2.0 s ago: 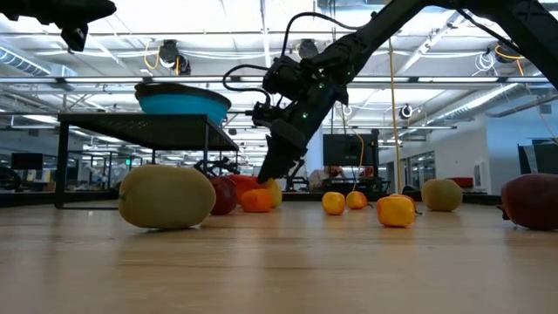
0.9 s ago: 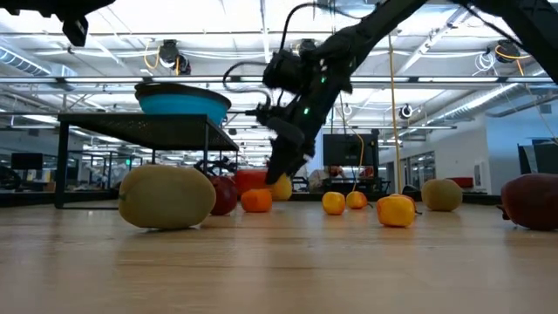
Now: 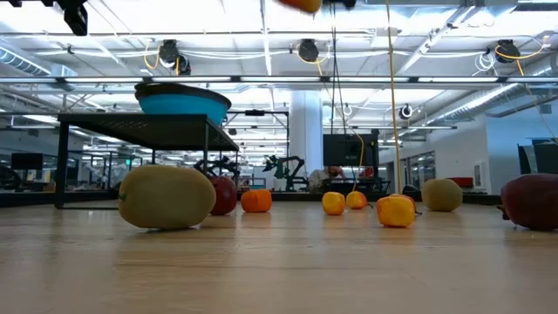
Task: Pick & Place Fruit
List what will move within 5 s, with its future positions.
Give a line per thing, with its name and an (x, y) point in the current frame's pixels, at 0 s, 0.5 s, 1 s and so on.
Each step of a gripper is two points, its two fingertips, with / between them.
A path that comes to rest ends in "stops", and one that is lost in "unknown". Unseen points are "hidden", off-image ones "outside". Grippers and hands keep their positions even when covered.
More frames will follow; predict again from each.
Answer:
red and yellow mango: (297, 1) hidden hidden hidden hidden hidden hidden (344, 19) (337, 18) hidden hidden
robot's right gripper: outside outside outside outside outside outside outside (354, 14)/(368, 7) (344, 43)/(352, 26) (318, 2)/outside outside

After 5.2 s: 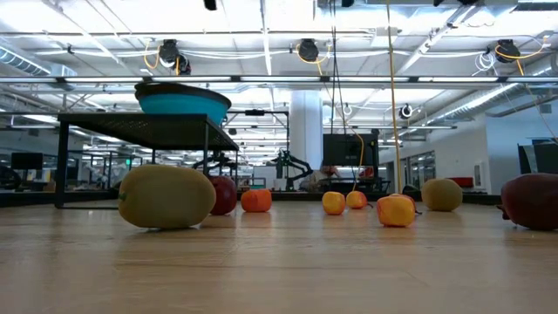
red and yellow mango: hidden hidden hidden hidden hidden hidden hidden (236, 3) (218, 26) (208, 47) (200, 65)
robot's left gripper: outside outside outside outside outside outside outside outside (217, 29)/(227, 21) (202, 60)/(213, 52) (197, 80)/(208, 73)
robot's right gripper: outside outside outside outside outside outside outside outside/(319, 5) outside outside outside

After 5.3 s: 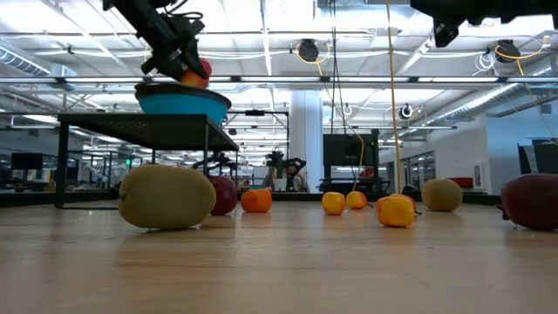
robot's left gripper: (195, 84)/(206, 78) (193, 102)/(204, 96) (190, 111)/(202, 106) (192, 114)/(204, 108) (190, 116)/(207, 107) (191, 48)/(203, 36) (168, 1)/outside outside (165, 3)/(165, 3) stops
robot's right gripper: (411, 3)/(411, 3) (416, 3)/(416, 3) (416, 3)/(416, 3) (416, 3)/(416, 3) (416, 3)/(416, 3) outside outside outside (387, 41)/(387, 41) (436, 110)/(435, 111) (432, 129)/(439, 133)

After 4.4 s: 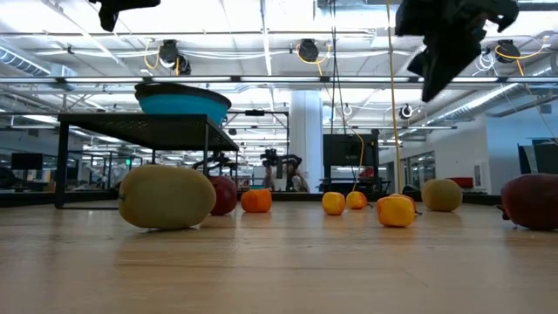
brown kiwi: (442, 194) (442, 194) (442, 194) (442, 194) (449, 194) (449, 194) (449, 194) (449, 194) (449, 194) (418, 168) (378, 133)
robot's right gripper: (427, 102)/(426, 103) (436, 128)/(440, 131) (428, 139)/(451, 146) (411, 170)/(441, 178) (419, 177)/(451, 184) (426, 178)/(450, 184) (433, 177)/(441, 184) (458, 193)/(457, 198) (451, 204)/(452, 207) (439, 201)/(441, 205) (346, 90)/(350, 112)

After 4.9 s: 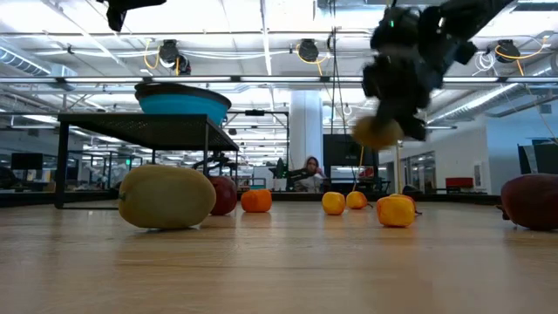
robot's left gripper: (169, 3)/(169, 1) (176, 13)/(176, 11) (176, 11)/(176, 9) (176, 10)/(176, 8) (176, 10)/(176, 8) (189, 17)/(189, 15) outside outside outside outside outside
robot's right gripper: (367, 128)/(373, 145) outside outside outside outside outside outside outside outside stops

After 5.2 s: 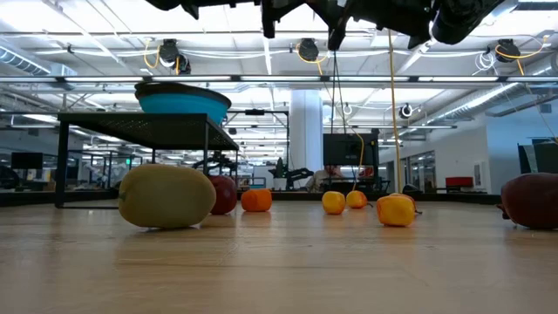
brown kiwi: hidden hidden (280, 16) (234, 39) (187, 63) (176, 74) (179, 90) hidden hidden hidden hidden
robot's left gripper: outside outside (278, 14)/outside (217, 39)/(228, 31) (189, 63)/(201, 57) (177, 75)/(189, 69) (182, 91)/(195, 87) (183, 106)/(196, 103) (180, 109)/(193, 106) (181, 109)/(194, 106) (180, 102)/(201, 96)
robot's right gripper: outside outside/(297, 8) outside/(298, 32) (306, 2)/(300, 22) (326, 1)/(325, 2) (366, 11)/(366, 11) (383, 15)/(383, 15) (394, 14)/(394, 14) stops

